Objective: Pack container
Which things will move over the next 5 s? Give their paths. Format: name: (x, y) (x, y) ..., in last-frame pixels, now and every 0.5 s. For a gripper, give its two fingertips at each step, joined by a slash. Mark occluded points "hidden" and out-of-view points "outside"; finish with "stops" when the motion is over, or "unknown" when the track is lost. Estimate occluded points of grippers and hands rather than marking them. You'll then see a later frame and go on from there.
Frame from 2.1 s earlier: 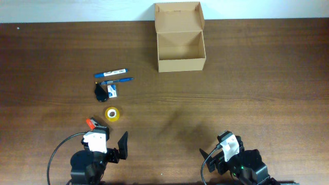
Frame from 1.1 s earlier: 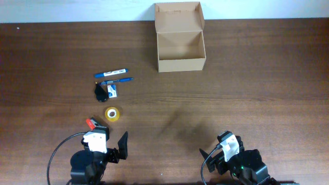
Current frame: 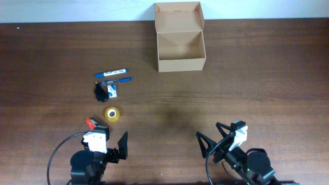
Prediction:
open cardboard box: (180, 38) (180, 38) (180, 38) (180, 38) (176, 50) (171, 70) (170, 75) (172, 77) stops
right gripper: (197, 133)/(217, 123) (192, 98)/(213, 93) (194, 59)/(213, 58) (195, 52)/(209, 51) (199, 60)/(204, 60) (193, 76)/(199, 75) (191, 84)/(197, 83) (193, 91)/(199, 90) (194, 96)/(202, 94) (191, 100)/(210, 98) (204, 121)/(224, 118)

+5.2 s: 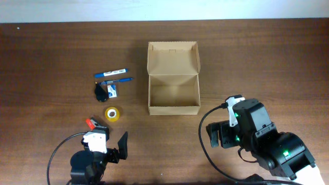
left gripper: (101, 130)/(126, 132) (101, 130)/(126, 132) (101, 130)/(126, 132) (102, 129)/(128, 132) (104, 129)/(130, 132) (103, 127)/(129, 130) (89, 119)/(113, 120) (86, 114)/(108, 112) (90, 116)/(109, 110) (92, 123)/(109, 116) (92, 130)/(106, 122)

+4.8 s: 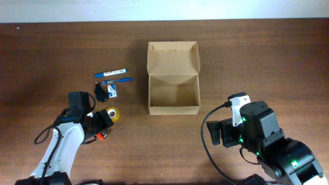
red and black stapler: (98, 128) (98, 128) (98, 116) (101, 92) (151, 84) (159, 93) (159, 97) stops
left gripper: (93, 129)/(108, 121) (90, 132)/(103, 125) (93, 116)/(102, 112) (96, 91)/(105, 88) (146, 83)/(155, 84) (155, 91)/(164, 92) (155, 95)/(164, 96) (153, 92)/(166, 94) (148, 80)/(161, 81) (127, 89)/(139, 91) (117, 102)/(130, 102)

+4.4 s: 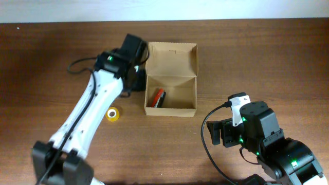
yellow tape roll: (112, 114) hidden hidden hidden hidden hidden (186, 96) stops
left gripper: (129, 86)/(141, 88) (119, 99)/(132, 100) (109, 112)/(123, 112) (108, 109)/(120, 108) (136, 91)/(148, 92) (179, 94)/(190, 98) (178, 94)/(192, 99) (145, 82)/(157, 85) (106, 92)/(120, 91) (97, 96)/(109, 92) (100, 92)/(110, 89)

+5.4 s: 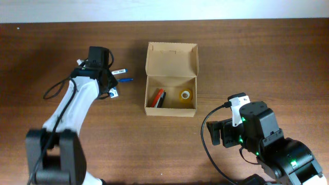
left gripper: (105, 88)/(113, 85) (139, 89)/(147, 90) (155, 95)/(163, 97) (167, 99)/(175, 102) (167, 100)/(176, 103) (167, 101)/(176, 104) (167, 102)/(177, 104) (165, 101)/(177, 104) (146, 99)/(158, 100) (123, 95)/(136, 93) (110, 93)/(123, 89)

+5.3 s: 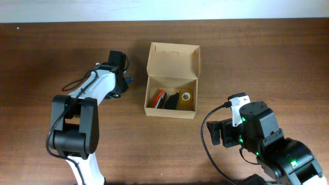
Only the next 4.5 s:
left gripper: (108, 93)/(121, 89) (111, 91)/(121, 88) (114, 91)/(124, 88) (146, 94)/(155, 94) (174, 100)/(182, 104) (181, 106)/(191, 110) (176, 94)/(186, 98) (137, 68)/(148, 69) (118, 79)/(136, 65) (111, 89)/(122, 65)

